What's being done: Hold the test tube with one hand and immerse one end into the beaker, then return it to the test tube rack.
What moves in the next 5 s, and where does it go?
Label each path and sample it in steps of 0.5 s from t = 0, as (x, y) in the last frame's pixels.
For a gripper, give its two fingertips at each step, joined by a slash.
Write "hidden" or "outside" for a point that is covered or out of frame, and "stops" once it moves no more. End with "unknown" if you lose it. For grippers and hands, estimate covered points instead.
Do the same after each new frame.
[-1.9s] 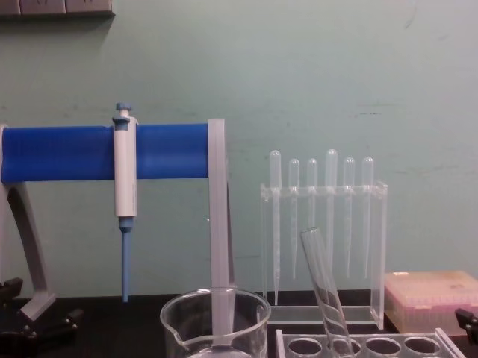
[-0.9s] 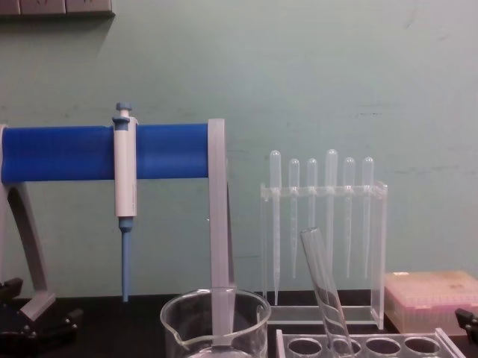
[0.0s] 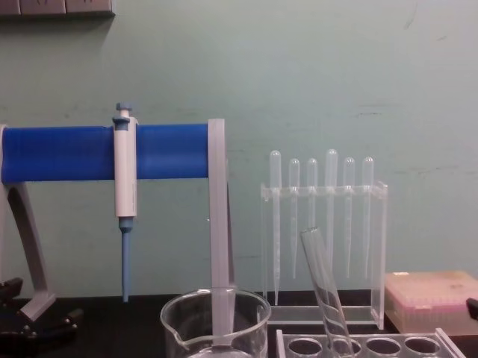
glass test tube: (334, 321) (334, 321) (334, 321) (334, 321) (334, 321) (342, 290) (349, 260) (353, 238) (353, 233) stops
robot's right gripper: (475, 309)/outside (454, 309)/outside (341, 304)/(388, 259) (294, 303)/(339, 264) (289, 302)/(325, 273) (300, 289)/(314, 278) (321, 233)/(333, 228) (327, 182)/(339, 178) stops

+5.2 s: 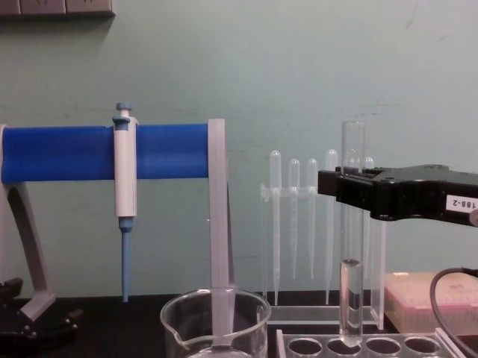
glass test tube: (353, 234) (353, 234) (353, 234) (353, 234) (353, 234) (327, 225) (284, 209) (241, 193) (223, 210) (220, 249) (218, 289)
robot's right gripper: (326, 184)/(339, 180) (326, 184)/(339, 180) (326, 184)/(339, 180) (326, 184)/(339, 180) (326, 184)/(339, 180) (326, 184)/(339, 180) (325, 168)/(337, 164) (240, 111)/(254, 108) (176, 181)/(191, 176) (186, 240)/(201, 233) (192, 261)/(206, 254)

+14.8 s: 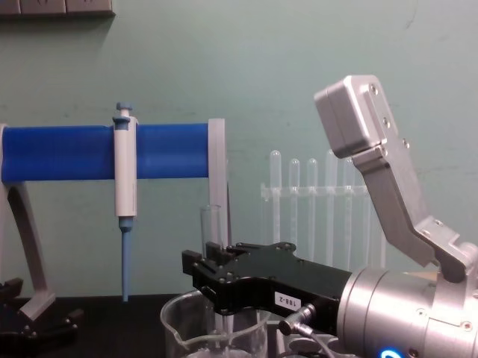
glass test tube: (217, 304) (217, 304) (217, 304) (217, 304) (217, 304) (214, 275) (232, 143) (334, 179) (362, 240) (355, 266) (344, 291)
robot's right gripper: (191, 261)/(205, 254) (191, 261)/(205, 254) (191, 261)/(205, 254) (191, 261)/(205, 254) (191, 261)/(205, 254) (188, 235)/(202, 228) (210, 93)/(225, 90) (316, 111)/(331, 108) (338, 200)/(352, 195) (326, 220)/(340, 214) (316, 246)/(330, 240)

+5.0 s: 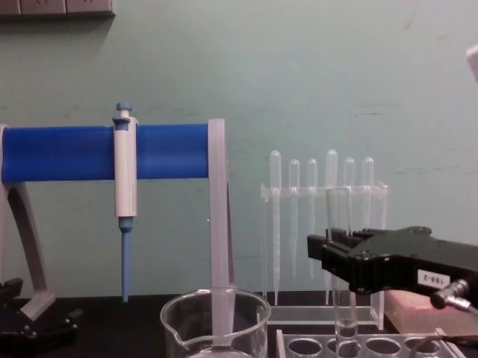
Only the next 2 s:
glass test tube: (344, 291) (337, 313) (336, 320) stops
robot's right gripper: (316, 246)/(330, 240) (306, 274)/(319, 266) (298, 289)/(329, 270) (406, 309)/(464, 276) outside

